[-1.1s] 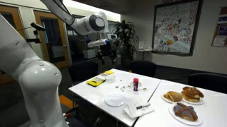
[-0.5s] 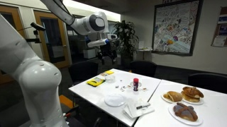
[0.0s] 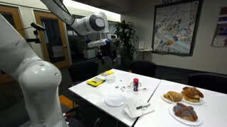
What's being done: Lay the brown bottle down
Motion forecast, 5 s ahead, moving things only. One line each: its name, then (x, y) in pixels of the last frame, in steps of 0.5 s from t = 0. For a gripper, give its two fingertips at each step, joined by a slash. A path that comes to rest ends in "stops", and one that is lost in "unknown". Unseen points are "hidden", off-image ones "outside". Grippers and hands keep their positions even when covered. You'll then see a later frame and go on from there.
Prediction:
gripper: (114, 64)/(104, 65) (118, 65)/(108, 65) (129, 66)/(119, 66) (131, 66)/(121, 67) (132, 67)/(121, 68) (138, 70)/(127, 70) (143, 73)/(132, 73) (143, 74)/(133, 74) (141, 78)/(131, 78) (141, 80)/(132, 80) (140, 81)/(132, 81)

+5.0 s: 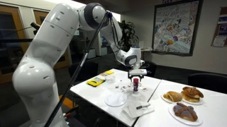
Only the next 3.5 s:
brown bottle with red cap: (136, 85) (136, 86) (135, 88) (135, 90) (132, 92) (138, 92) (142, 90) (142, 91)
gripper: (140, 81)/(132, 81) (140, 82)/(135, 82) (141, 83)/(135, 84) (138, 86)/(132, 85) (136, 89)/(131, 88) (141, 88)/(136, 89) (144, 86)/(139, 87) (146, 84)/(137, 86)

